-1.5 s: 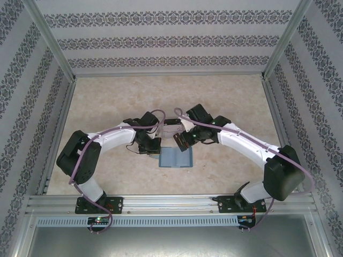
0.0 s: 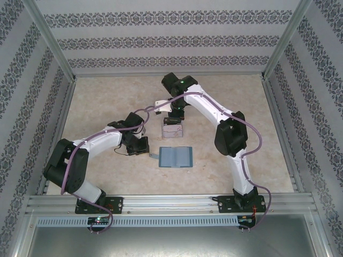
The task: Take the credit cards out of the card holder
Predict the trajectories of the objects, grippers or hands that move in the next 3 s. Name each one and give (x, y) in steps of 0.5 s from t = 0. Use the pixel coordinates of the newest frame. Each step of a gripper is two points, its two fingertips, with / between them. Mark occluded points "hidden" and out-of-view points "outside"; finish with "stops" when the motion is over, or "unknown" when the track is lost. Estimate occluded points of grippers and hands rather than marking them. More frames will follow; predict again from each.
robot's left gripper: (147, 152)/(147, 152) (146, 152)/(147, 152) (146, 152)/(147, 152) (132, 145)/(148, 142) (110, 128)/(129, 128) (97, 127)/(115, 126) (101, 123)/(119, 122)
robot's right gripper: (173, 118)/(173, 118) (173, 122)/(173, 122) (173, 119)/(173, 114) (180, 122)/(185, 106) (206, 123)/(222, 115) (220, 118)/(238, 117) (222, 116)/(240, 116)

